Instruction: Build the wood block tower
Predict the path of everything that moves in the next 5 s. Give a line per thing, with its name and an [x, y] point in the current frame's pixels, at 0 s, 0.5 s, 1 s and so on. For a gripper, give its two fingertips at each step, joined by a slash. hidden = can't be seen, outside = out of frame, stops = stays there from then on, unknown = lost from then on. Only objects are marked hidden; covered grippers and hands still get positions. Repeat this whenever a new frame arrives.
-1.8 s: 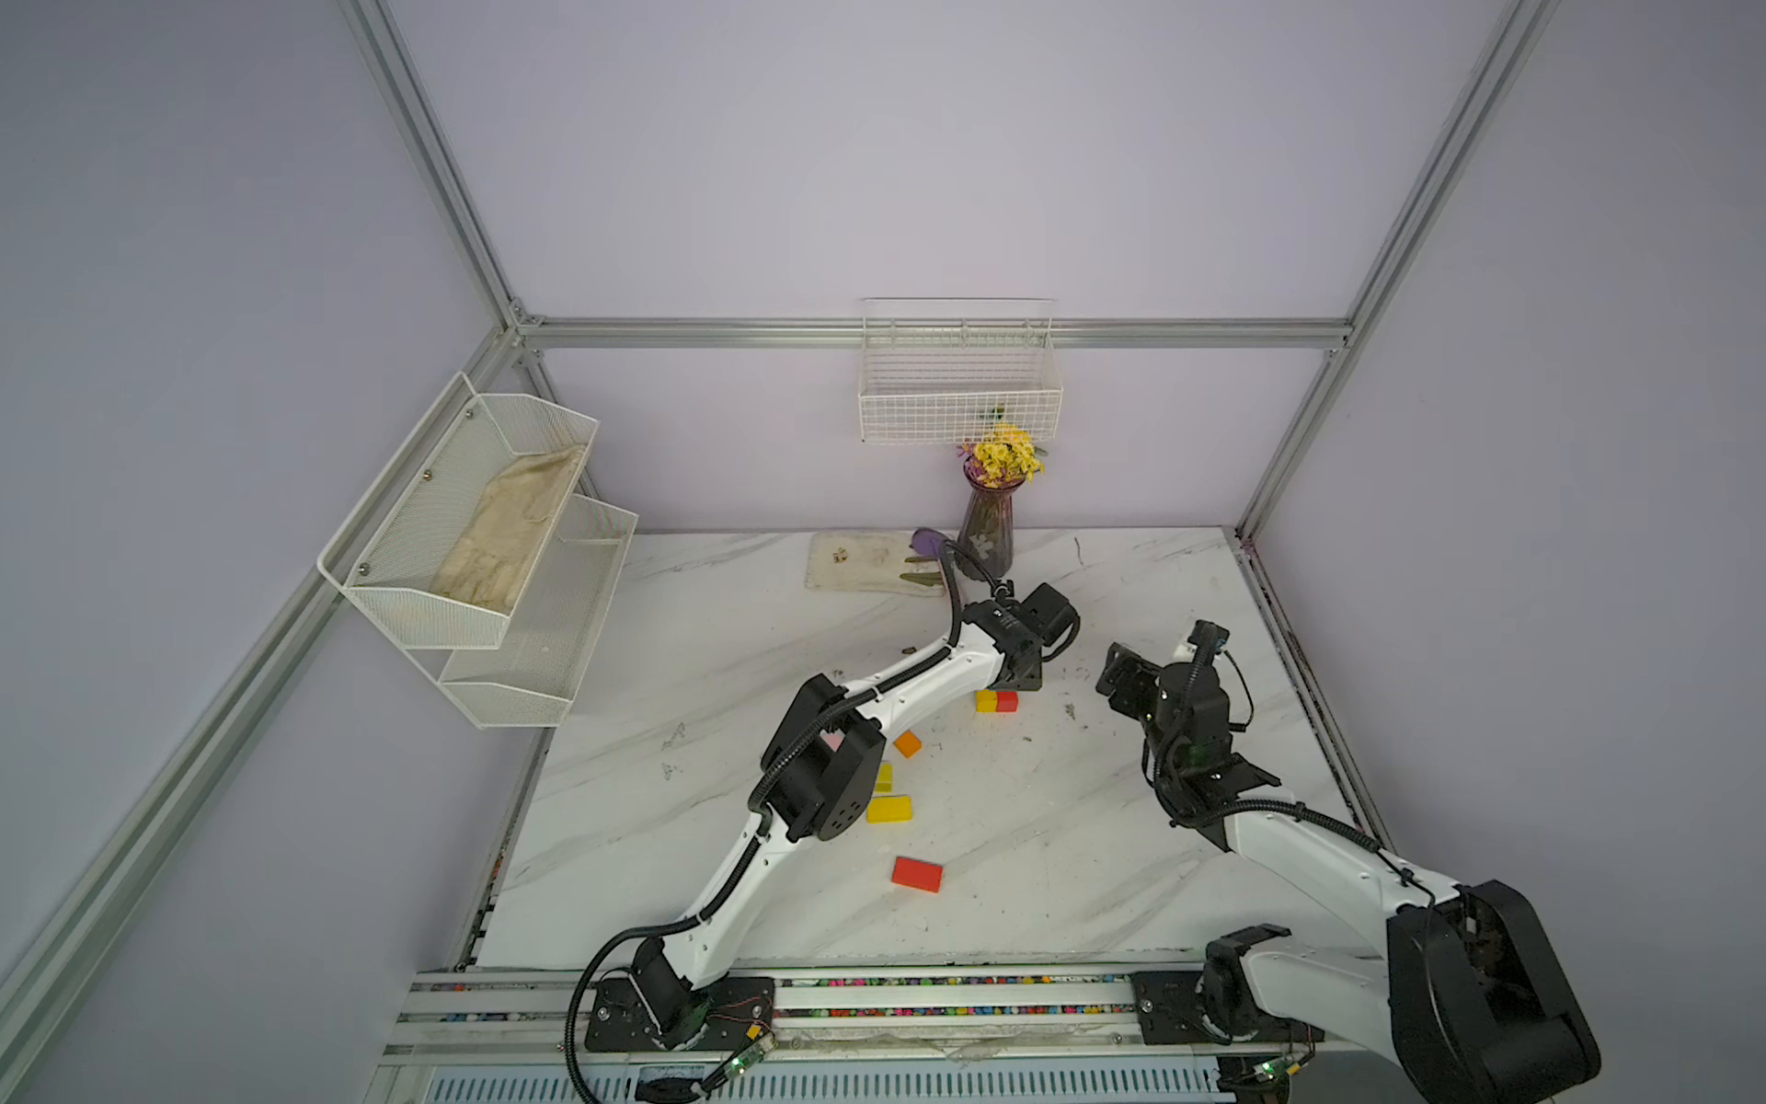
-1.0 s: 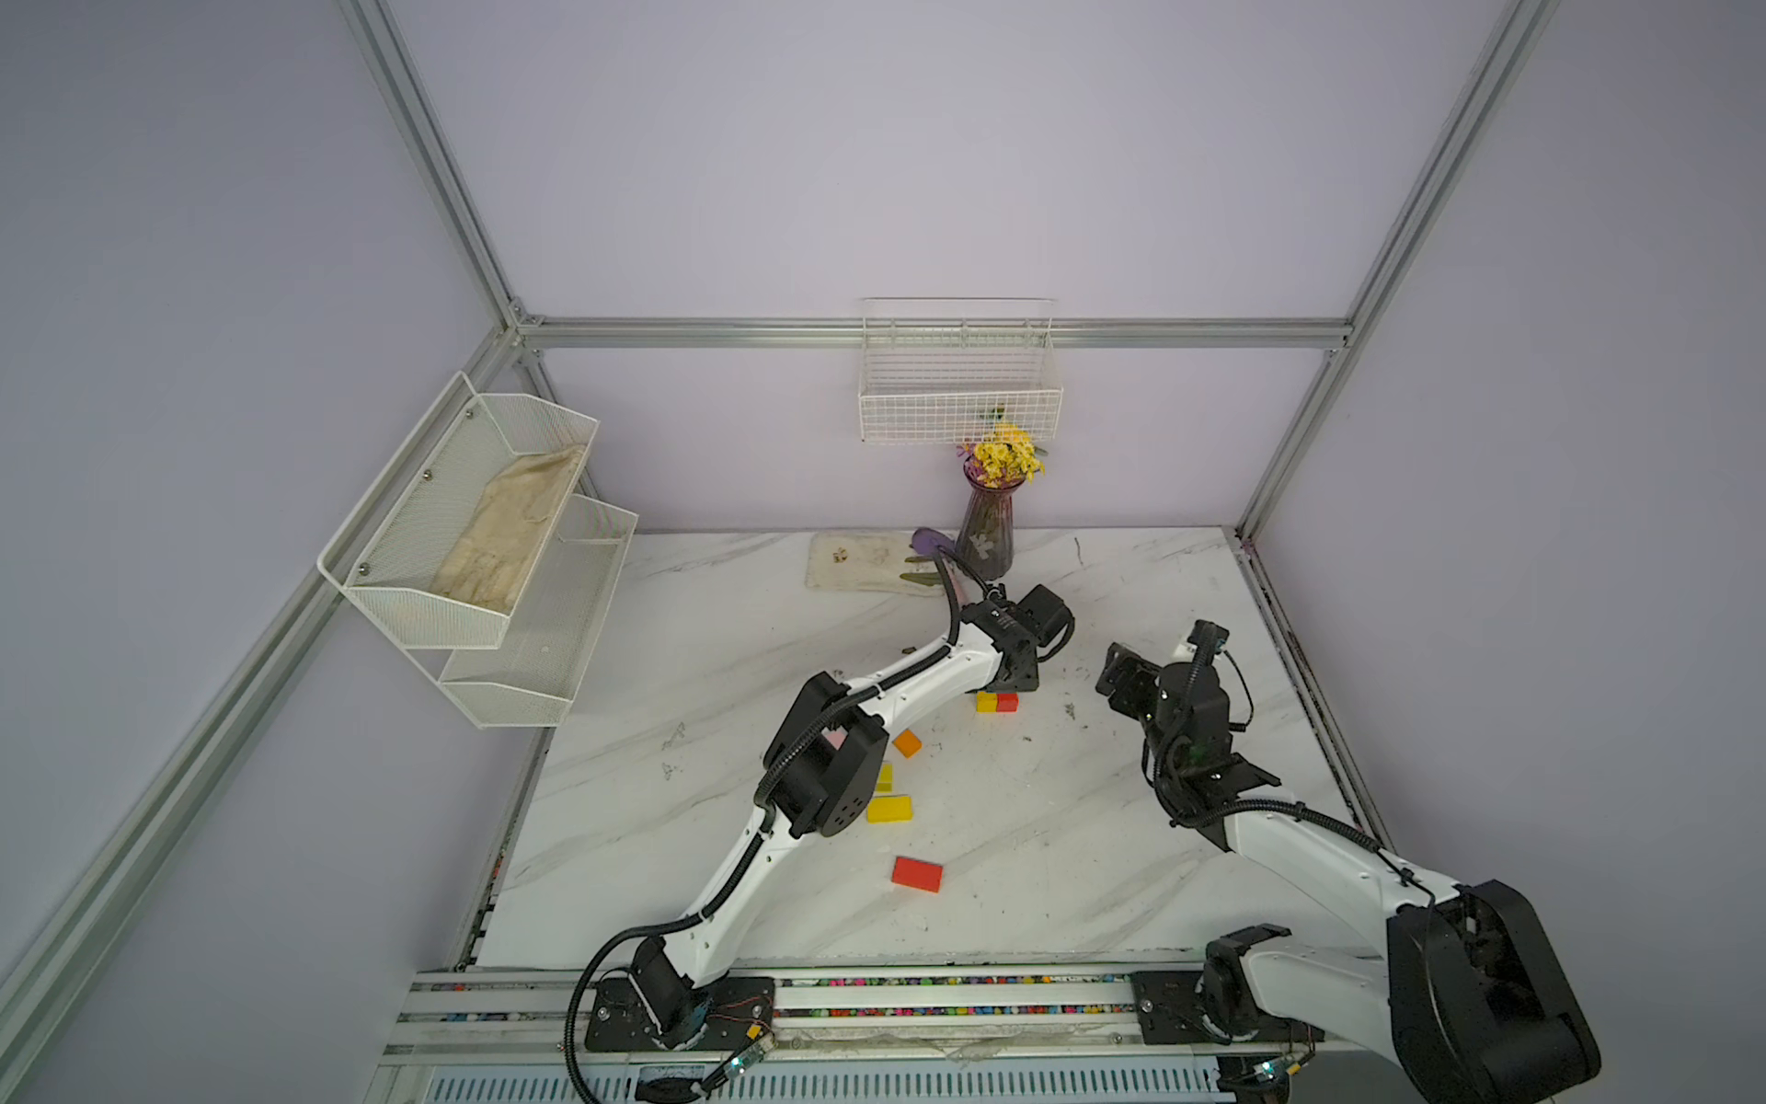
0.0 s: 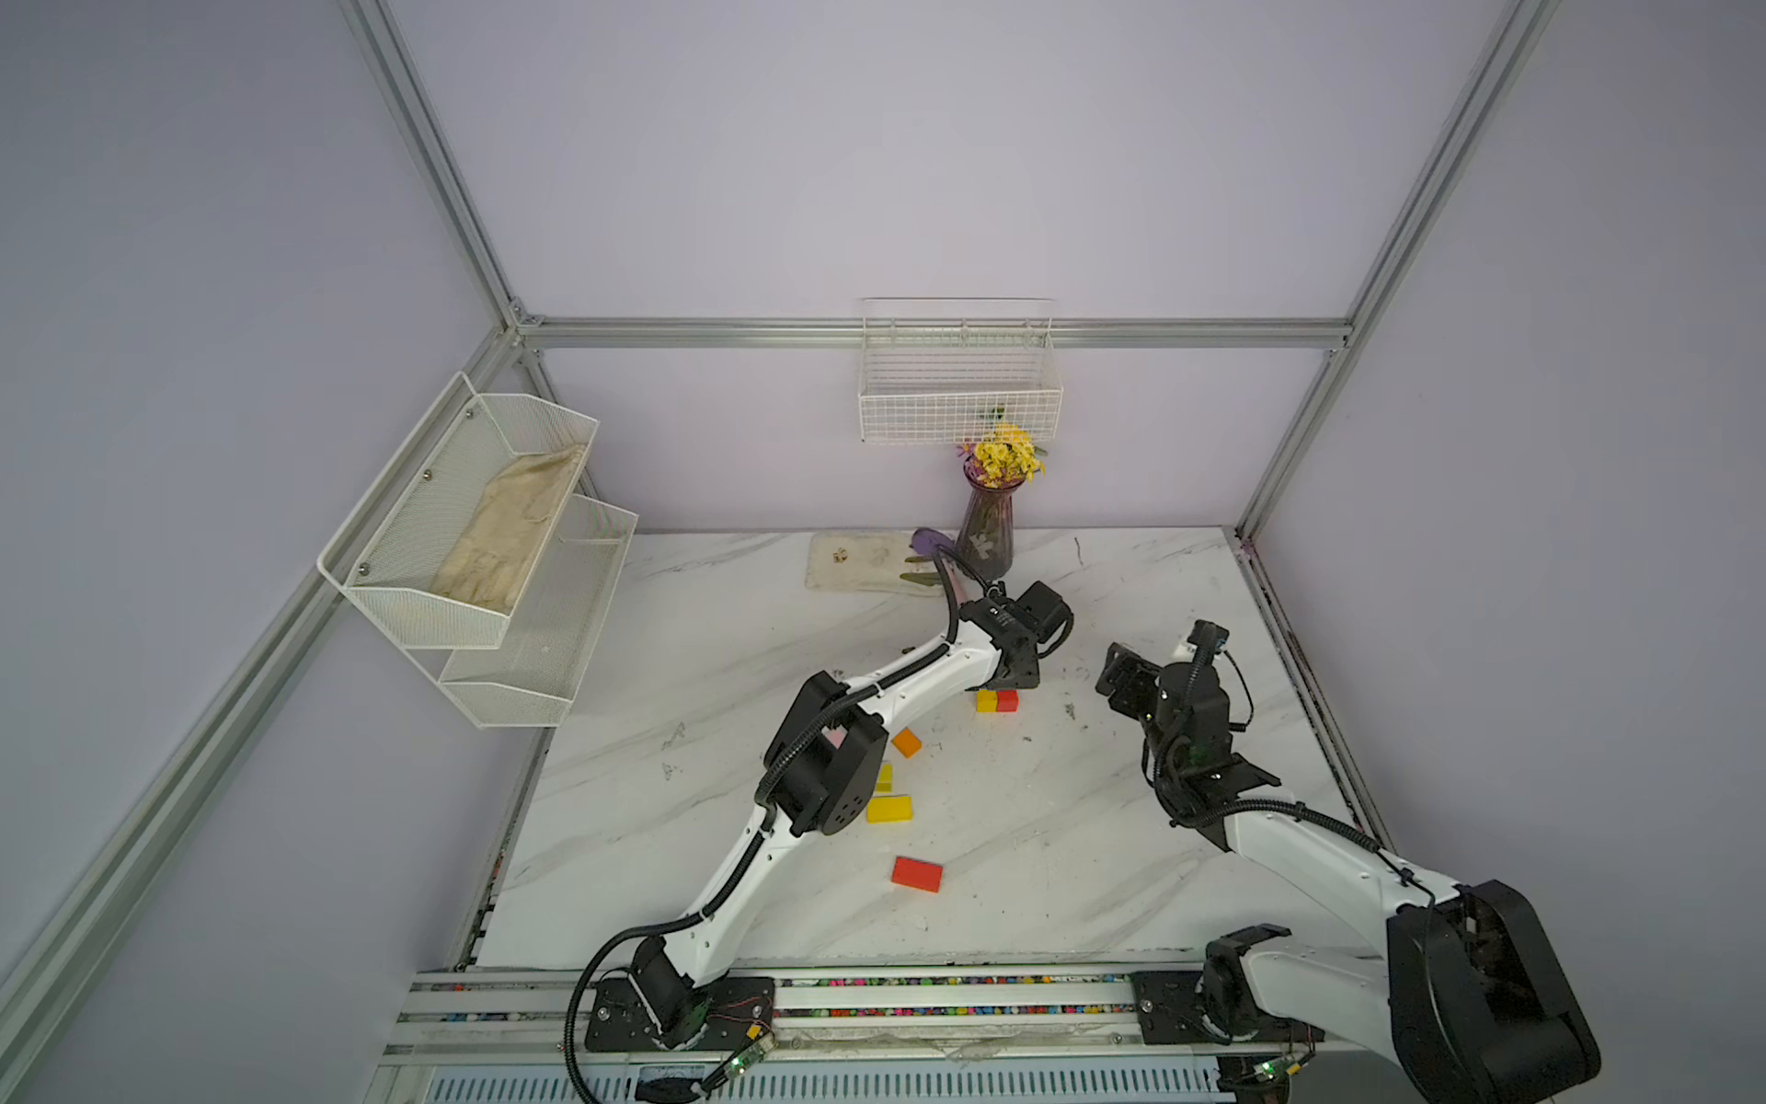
robot's left gripper: [980, 672]/[1018, 670] [979, 673]/[1022, 671] [977, 674]/[1025, 671] [979, 676]/[1019, 674] [974, 676]/[1023, 673] [961, 668]/[1028, 664] [840, 715]/[920, 706] [753, 779]/[830, 761] [844, 852]/[913, 862] [874, 884]/[942, 899] [893, 879]/[953, 892]

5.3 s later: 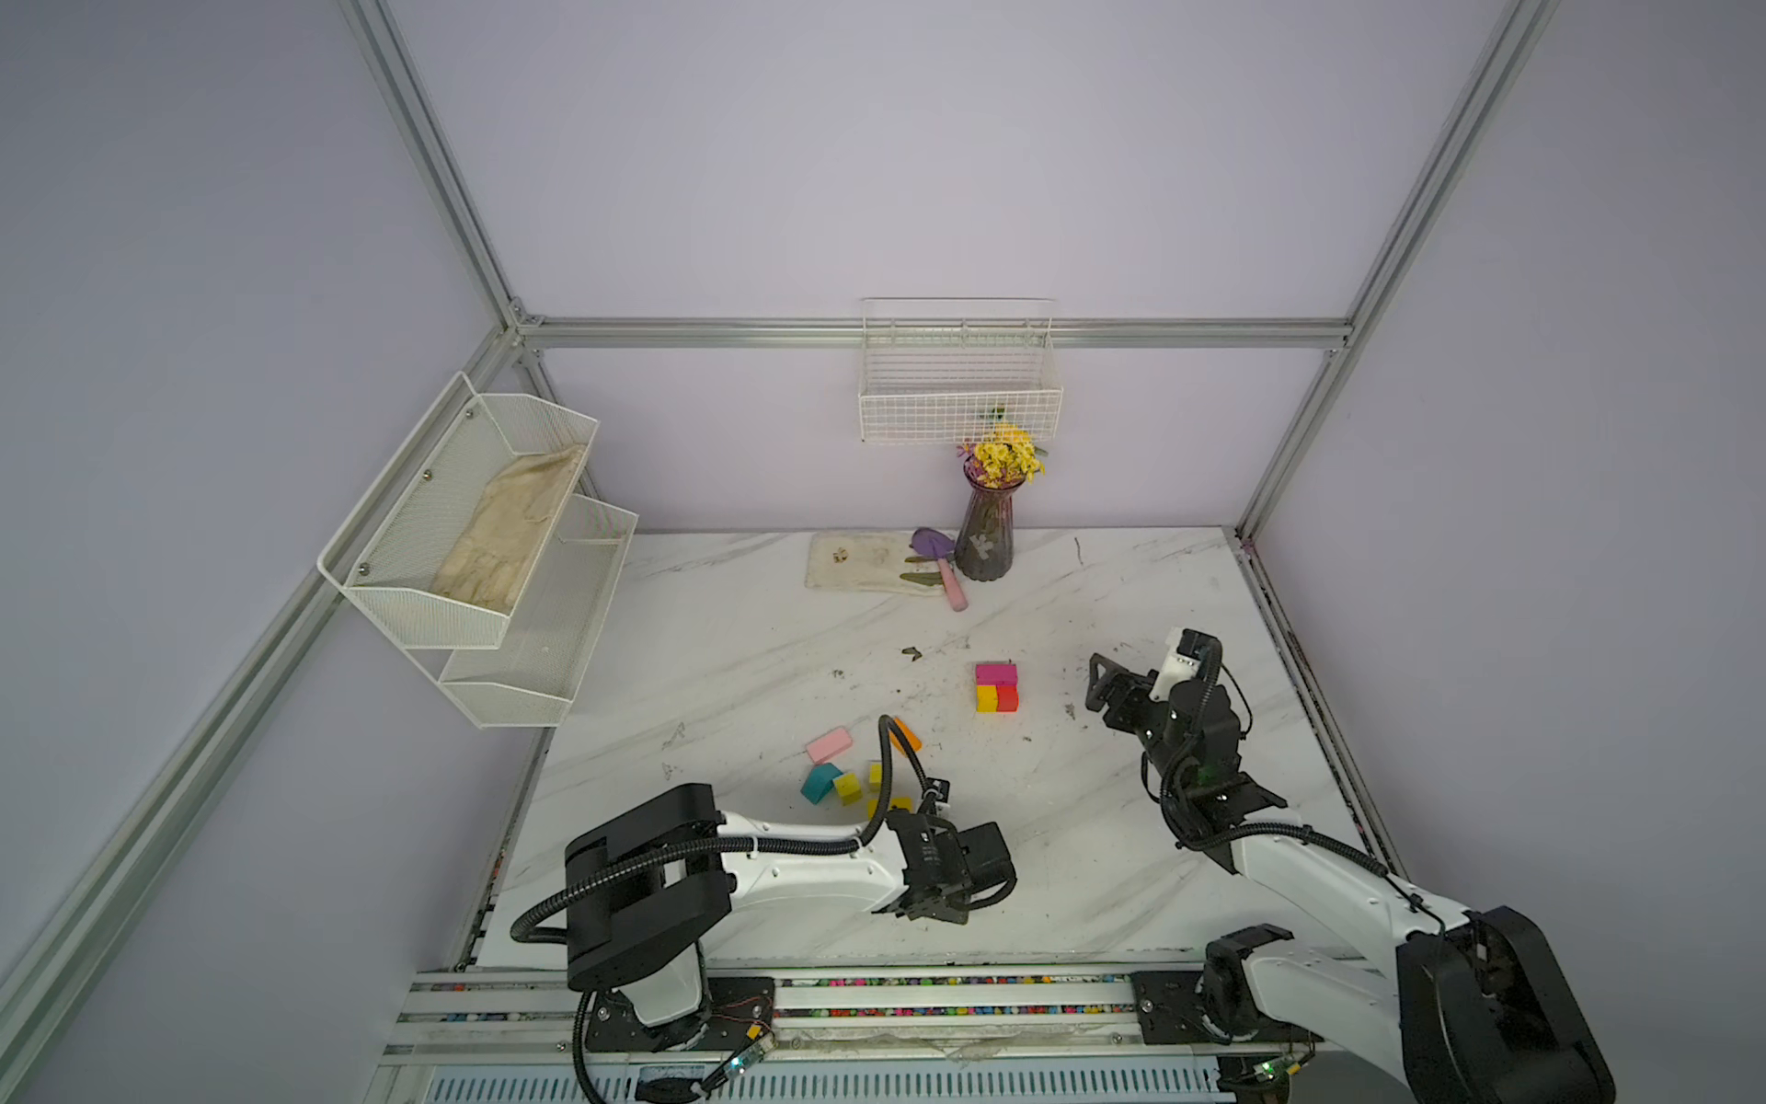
robot's left gripper: [895, 878]/[950, 890] [901, 866]/[958, 876] [900, 858]/[949, 865] [900, 856]/[956, 864] [904, 858]/[958, 869] [906, 860]/[951, 871] [895, 851]/[939, 860] [950, 719]/[994, 718] [944, 708]/[986, 706] [970, 696]/[1011, 694] [967, 698]/[1007, 695]

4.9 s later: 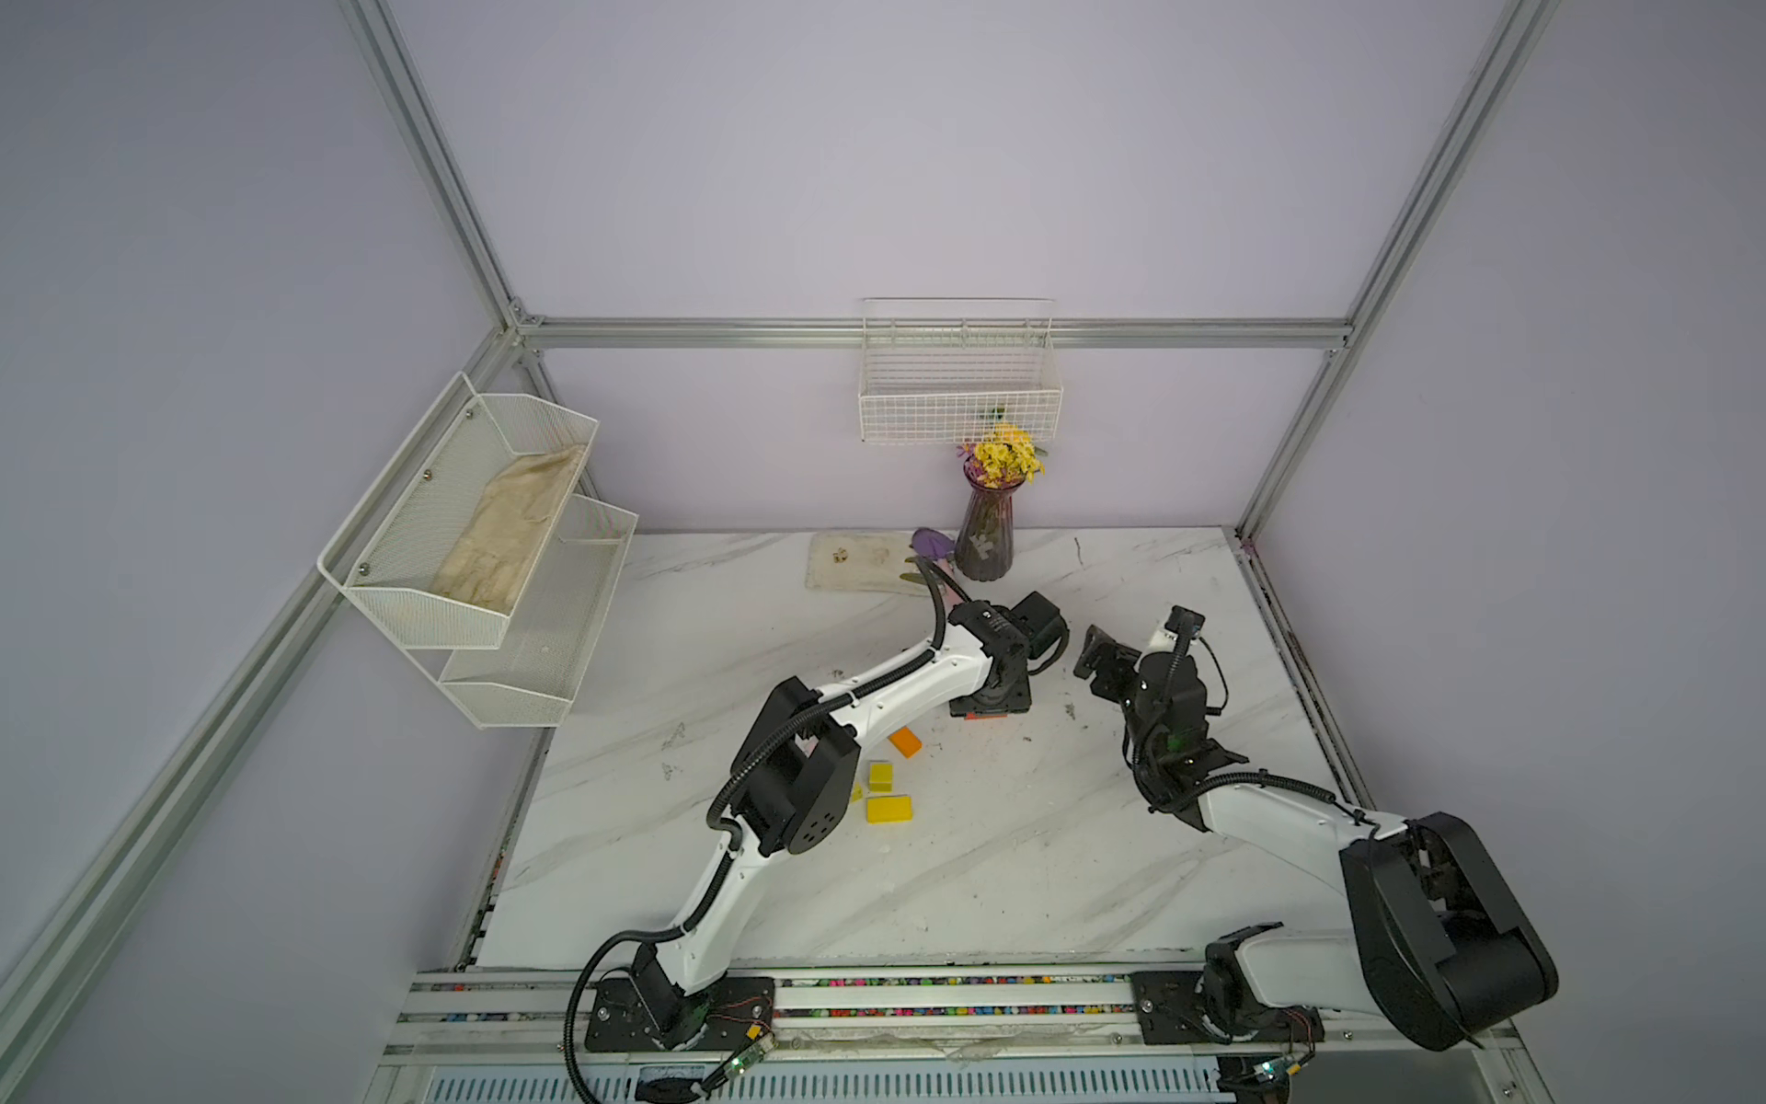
robot's left gripper: [965, 702]/[1006, 699] [975, 692]/[1015, 688] [976, 692]/[1014, 689] [981, 689]/[1020, 686] [981, 686]/[1020, 682] [974, 691]/[1023, 687] [966, 690]/[1031, 686] [935, 644]/[1012, 642] [666, 743]/[752, 722] [651, 751]/[737, 729] [672, 744]/[755, 728]

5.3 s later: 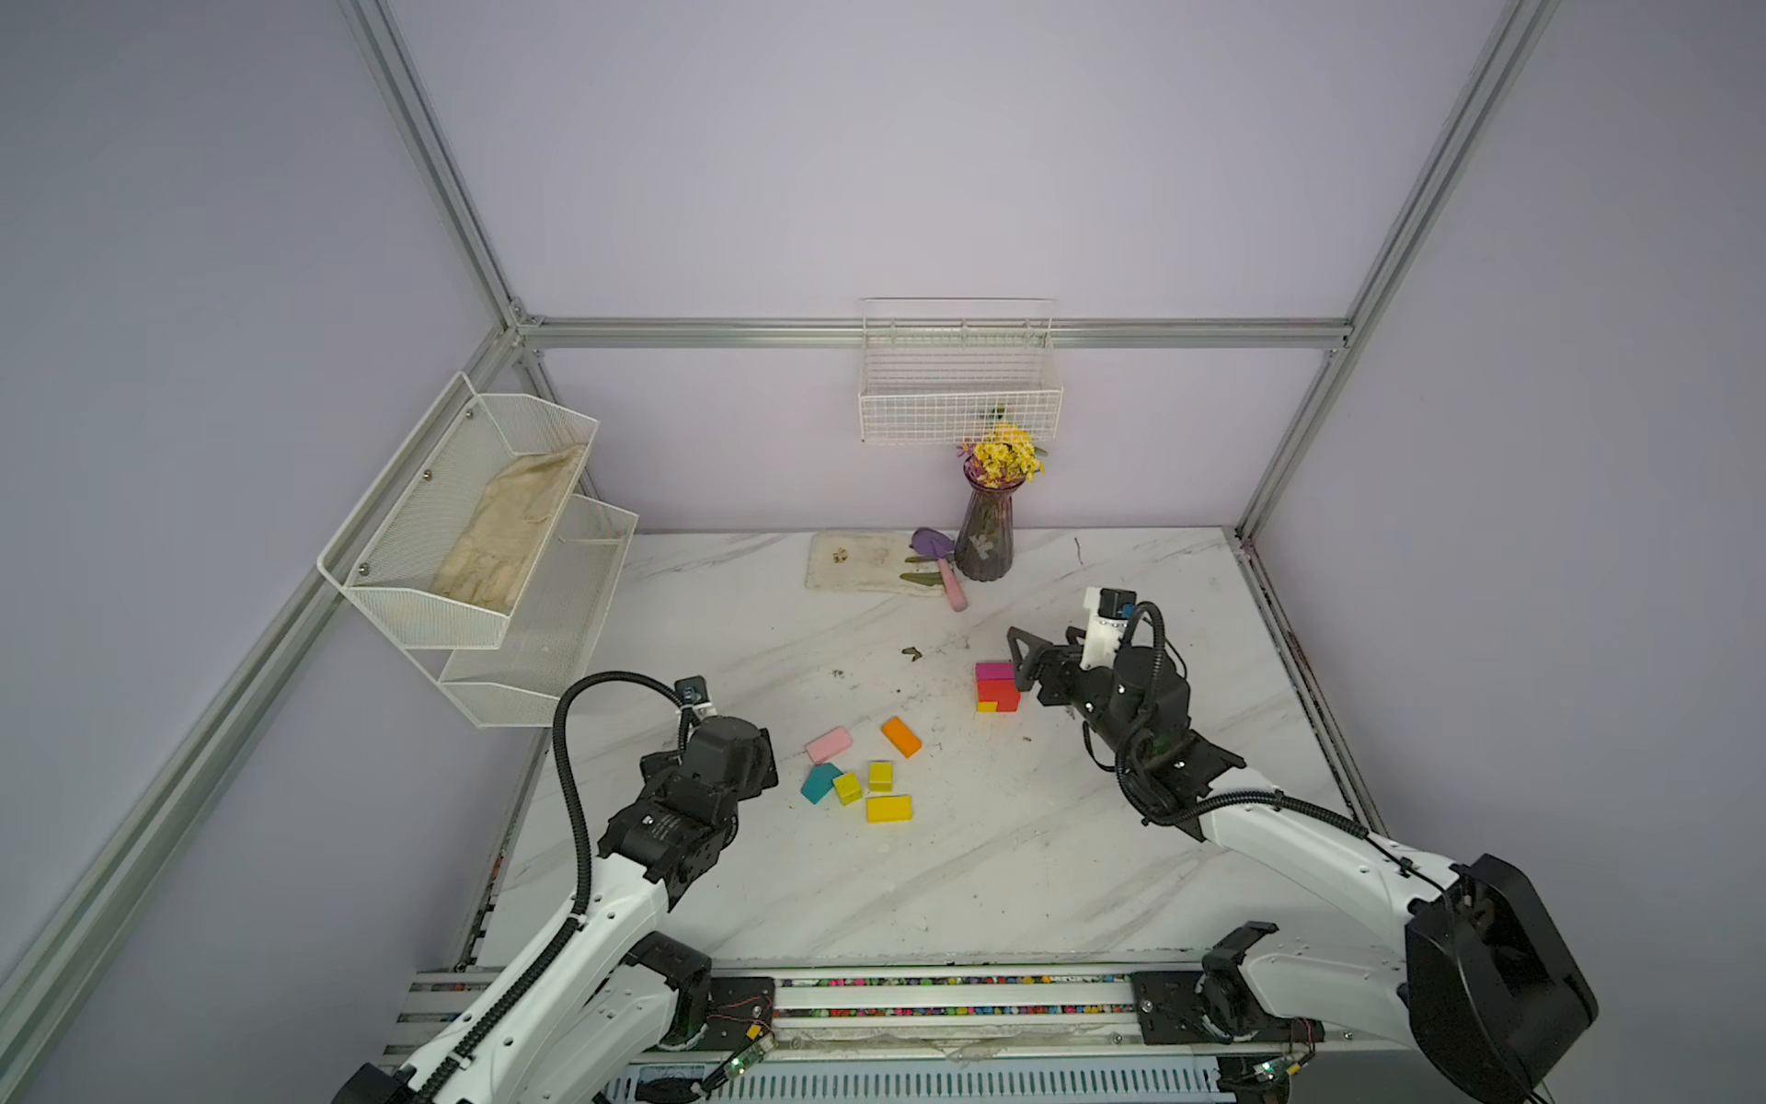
orange rectangular block: [900, 737] [900, 737] [900, 737] [900, 737] hidden hidden [941, 679] [1007, 657] [1055, 649] [1044, 665] hidden
robot's right gripper: [1009, 632]/[1062, 630] [870, 688]/[914, 667] [876, 716]/[907, 700] [885, 742]/[918, 725] [886, 744]/[914, 729] [890, 740]/[908, 731] [904, 717]/[921, 710] [997, 658]/[1018, 656] [1052, 646]/[1073, 648] [1027, 670]/[1047, 671] [1012, 671]/[1030, 672]

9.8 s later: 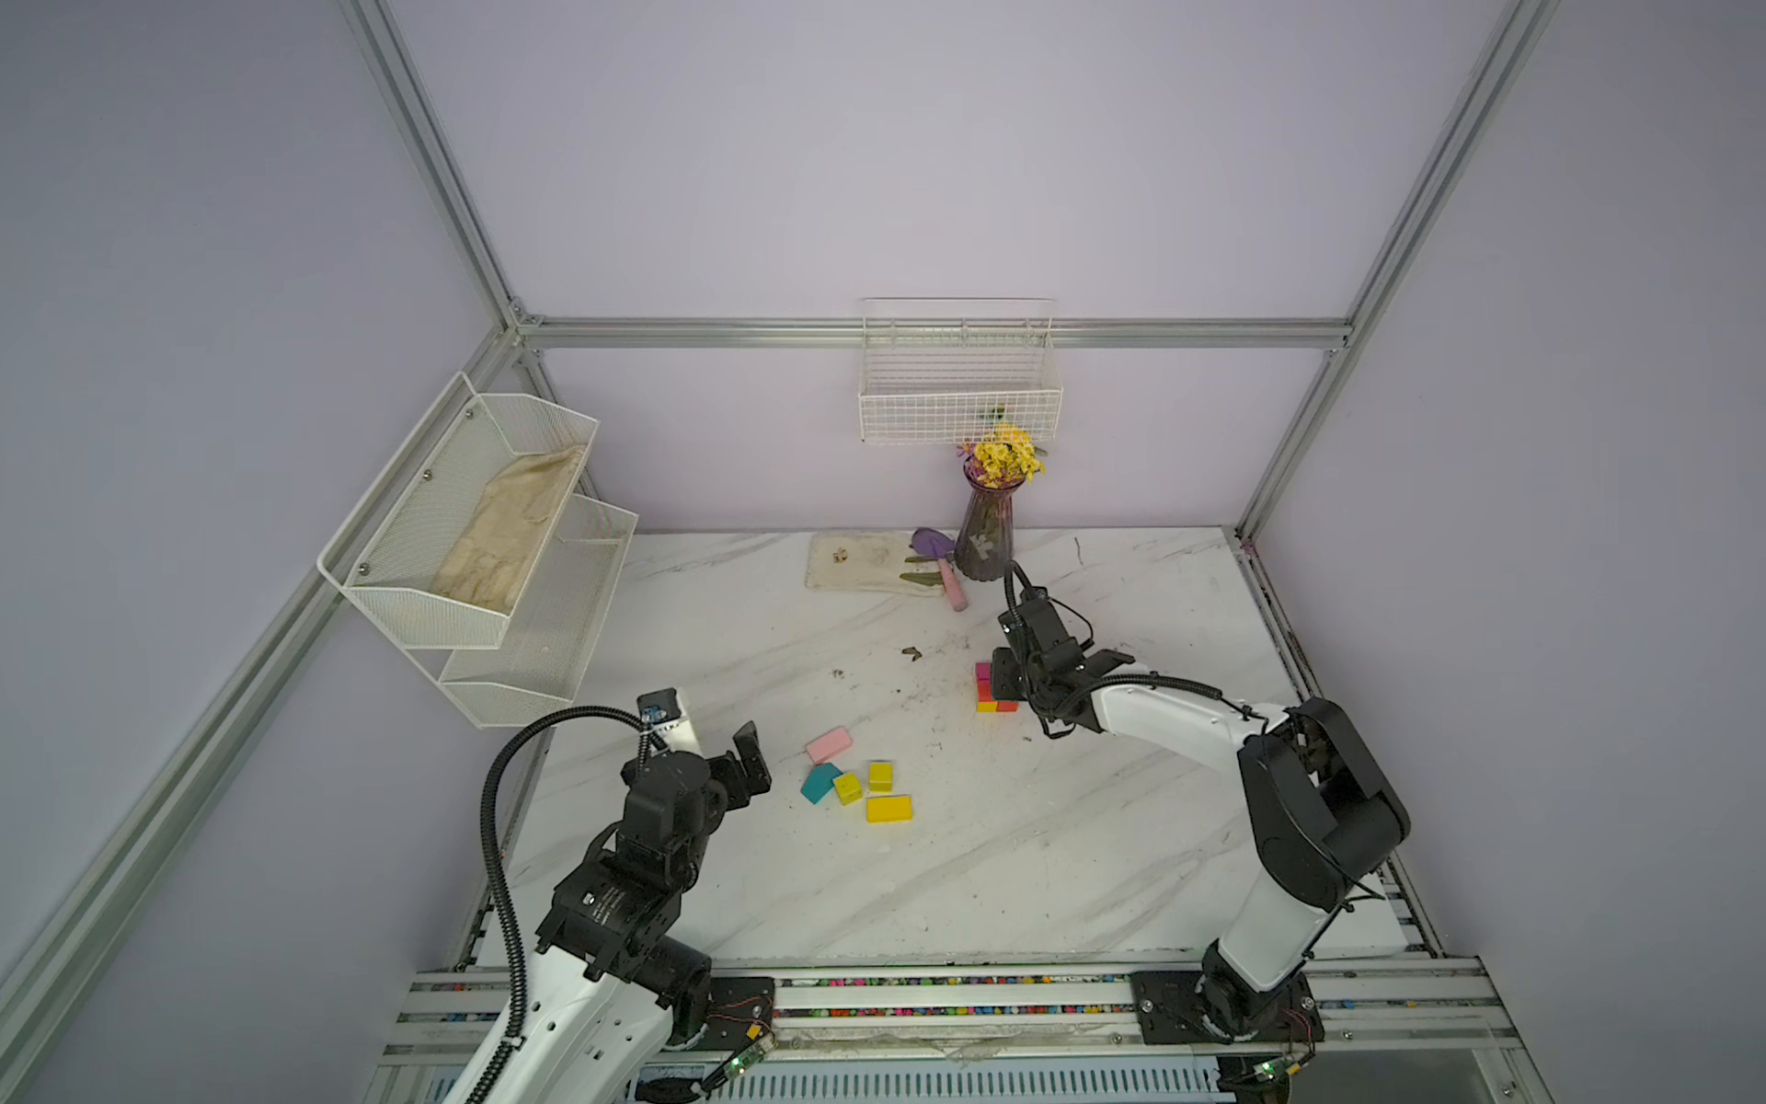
robot's left gripper: [675, 744]/[753, 727] [706, 740]/[771, 731] [785, 788]/[840, 788] [847, 830]/[906, 841] [864, 809]/[928, 816] [860, 809]/[922, 813] [868, 807]/[925, 808] [875, 802]/[927, 801] [881, 802]/[923, 800] [882, 801]/[923, 803] [920, 733]/[960, 747]
robot's right gripper: [996, 667]/[1021, 668] [1055, 639]/[1090, 645] [1098, 653]/[1134, 665] stops

